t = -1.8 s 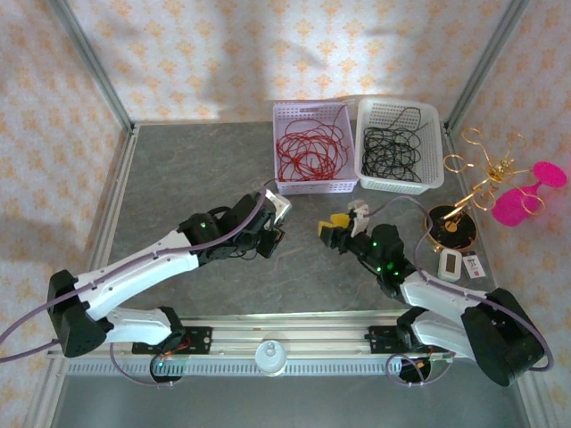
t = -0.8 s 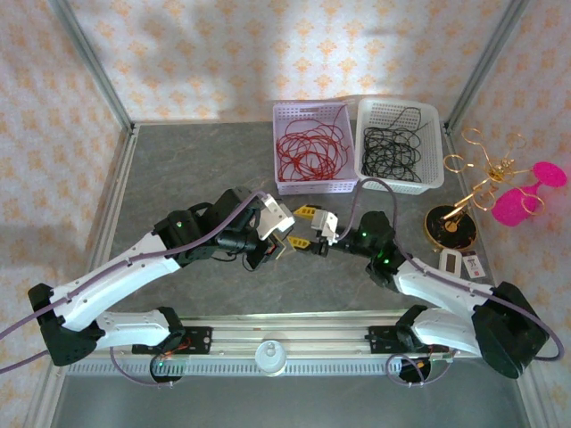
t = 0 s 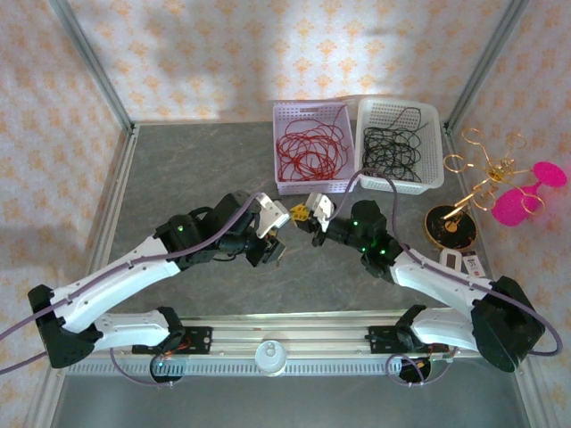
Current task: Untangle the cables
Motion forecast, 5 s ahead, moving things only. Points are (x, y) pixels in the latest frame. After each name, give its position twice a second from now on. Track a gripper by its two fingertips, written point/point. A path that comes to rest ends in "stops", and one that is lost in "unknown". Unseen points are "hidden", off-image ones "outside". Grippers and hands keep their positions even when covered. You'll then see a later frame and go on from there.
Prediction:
thin black cable: (285, 235) (324, 196) (362, 157) (387, 138) (392, 142) stops
robot's left gripper: (273, 235)/(282, 246) (251, 218)/(270, 231) (249, 235)/(267, 246) (251, 241)/(269, 251) (250, 241)/(269, 250) (235, 234)/(251, 235) (243, 217)/(255, 218) (244, 217)/(254, 218) (245, 219)/(256, 220) (245, 218)/(257, 219) (240, 227)/(247, 227)
robot's right gripper: (291, 212)/(291, 212) (329, 154)/(329, 154) (398, 125)/(398, 125) (398, 131)/(398, 131) (396, 143)/(397, 143) (391, 135)/(402, 138) (345, 183)/(355, 184) (340, 208)/(349, 208) stops

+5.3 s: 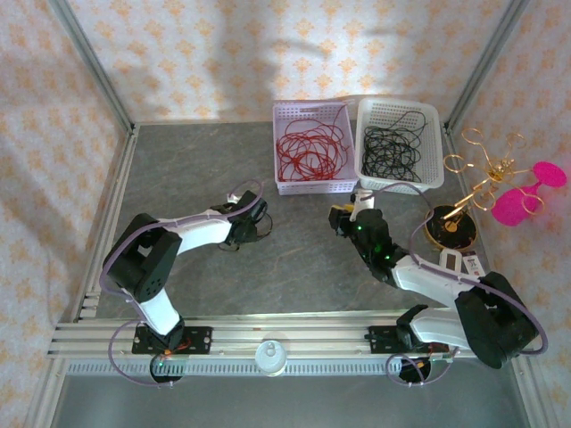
thin black cable: (257, 224) (251, 233) (242, 227) (239, 234) (237, 240) (240, 238) (250, 226) (261, 213) (262, 202) (258, 193) (251, 192)
robot's left gripper: (237, 233)/(242, 233) (231, 231)/(231, 231) (233, 215)/(233, 215) (231, 208)/(232, 208) (209, 236)/(215, 235) (210, 236)/(217, 235) (214, 231)/(232, 230) (240, 211)/(258, 211) (241, 209)/(258, 207) (247, 195)/(247, 195) (236, 188)/(236, 188)
robot's right gripper: (334, 207)/(344, 207) (296, 225)/(305, 221) (275, 229)/(286, 222) (259, 221)/(271, 215) (245, 249)/(254, 244) (244, 243)/(247, 242) (256, 212)/(256, 212) (278, 202)/(278, 202) (278, 204)/(278, 204) (277, 207)/(283, 204) (279, 219)/(291, 211)

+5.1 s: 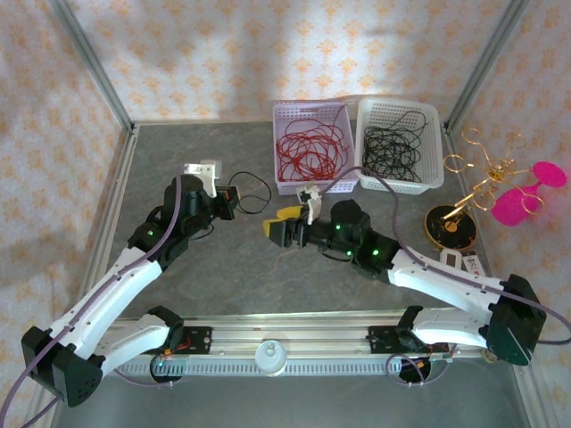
thin black cable: (250, 193) (256, 193) (262, 192) (272, 188) (284, 184) (269, 188) (254, 193) (244, 198) (248, 205) (288, 153) (331, 104)
robot's left gripper: (236, 189)/(236, 189) (240, 187)/(240, 187) (232, 203)/(232, 203) (227, 211)/(227, 211) (229, 208)/(229, 208) (224, 209)/(224, 209) (215, 193)/(215, 193) (226, 190)/(226, 190) (235, 194)/(235, 194) (232, 191)/(240, 195) (222, 189)/(245, 197)
robot's right gripper: (266, 222)/(279, 213) (258, 193)/(273, 194) (308, 172)/(311, 171) (353, 152)/(357, 152) (370, 143)/(370, 143) (366, 143)/(393, 142) (358, 156)/(385, 150) (291, 207)/(303, 183) (259, 204)/(265, 185) (267, 180)/(267, 180) (372, 96)/(372, 96)

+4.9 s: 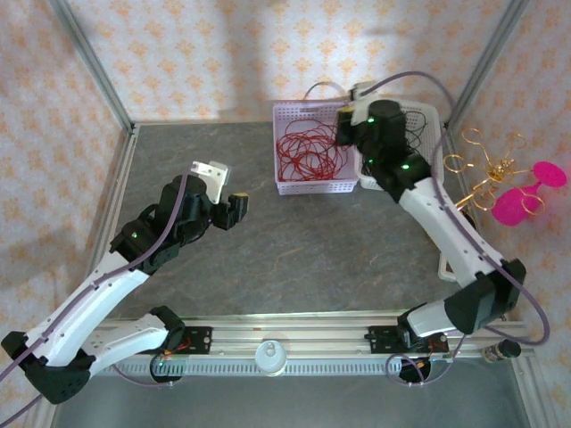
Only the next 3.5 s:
thin black cable: (327, 101) (347, 118) (368, 136) (389, 153) stops
robot's left gripper: (221, 188)/(243, 195) (226, 202)/(249, 209) (231, 210)/(254, 217) (233, 211)/(255, 217) (216, 209)/(239, 210) (202, 209)/(226, 206) (159, 213)/(188, 204) (162, 207)/(191, 200)
robot's right gripper: (341, 112)/(341, 112) (411, 106)/(411, 106) (390, 139)/(403, 140) (393, 136)/(410, 139) (391, 219)/(413, 223) (393, 207)/(417, 212) (387, 191)/(417, 197) (387, 192)/(417, 199)

